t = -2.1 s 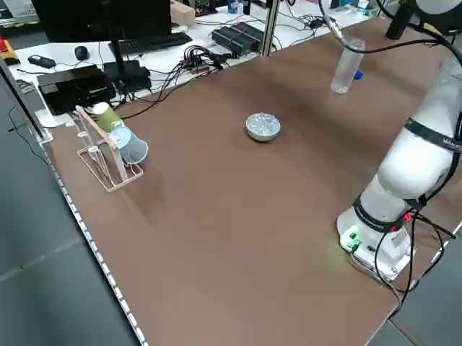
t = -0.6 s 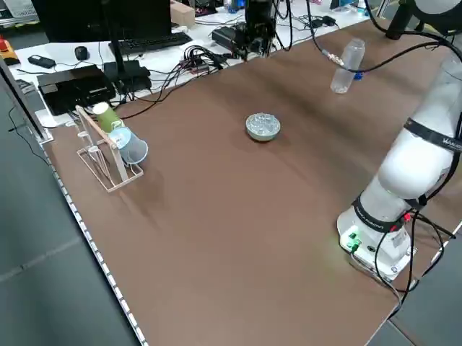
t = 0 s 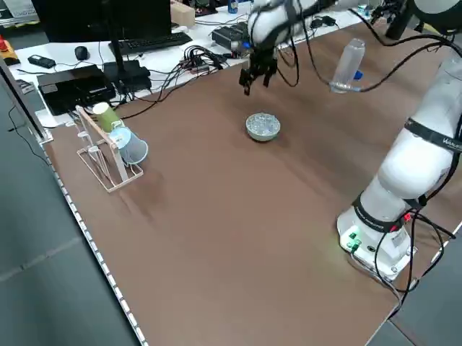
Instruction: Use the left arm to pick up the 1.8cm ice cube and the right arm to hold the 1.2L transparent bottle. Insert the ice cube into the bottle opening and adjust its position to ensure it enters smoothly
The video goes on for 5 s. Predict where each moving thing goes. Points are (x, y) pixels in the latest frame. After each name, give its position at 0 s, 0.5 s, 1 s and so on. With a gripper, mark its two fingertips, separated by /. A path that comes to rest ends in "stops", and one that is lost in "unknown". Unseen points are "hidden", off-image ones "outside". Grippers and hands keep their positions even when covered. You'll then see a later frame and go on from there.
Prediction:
left gripper: (247, 94)/(266, 86) (248, 102)/(267, 94) (249, 110)/(268, 102) (251, 118)/(269, 110) (251, 122)/(270, 114) (251, 124)/(270, 117) (251, 126)/(269, 118) (251, 127)/(268, 120) (254, 126)/(265, 121) (255, 124)/(264, 119) (254, 121)/(264, 116)
right gripper: (371, 23)/(388, 29) (364, 37)/(381, 43) (357, 51)/(374, 58) (350, 64)/(367, 70) (346, 70)/(363, 76) (344, 71)/(362, 78) (344, 72)/(361, 79) stops

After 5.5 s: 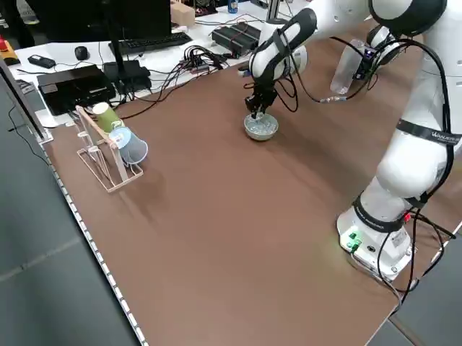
clear ice cube: (259, 116) (260, 111) (271, 91) (282, 71) (300, 52) (325, 40) (338, 37) (352, 34) (358, 34) (358, 36) hidden
left gripper: (254, 118)/(263, 113) (255, 112)/(263, 108) (266, 92)/(275, 88) (277, 73)/(286, 68) (296, 54)/(304, 49) (321, 43)/(327, 38) (335, 39)/(341, 35) (349, 35)/(355, 31) (356, 34)/(361, 31) (356, 37)/(361, 33) (356, 39)/(362, 35)

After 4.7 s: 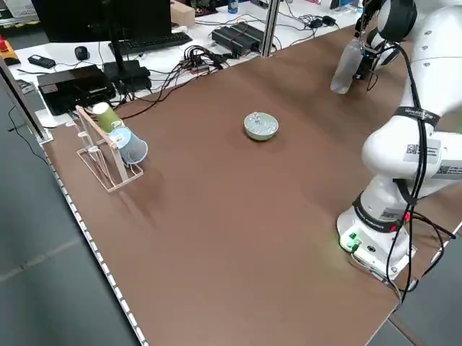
left gripper: (357, 37)/(362, 34) (356, 39)/(363, 35) (353, 40)/(362, 35) (344, 34)/(355, 29) (334, 29)/(347, 23) (318, 22)/(334, 16) (298, 14)/(317, 9) (285, 11)/(305, 5) (274, 8)/(295, 3) (263, 6)/(284, 1) (261, 8)/(283, 3)
right gripper: (344, 74)/(356, 79) (344, 74)/(356, 79) (344, 73)/(356, 79) (343, 72)/(358, 79) (342, 71)/(359, 78) (346, 65)/(363, 72) (353, 55)/(370, 62) outside outside outside outside

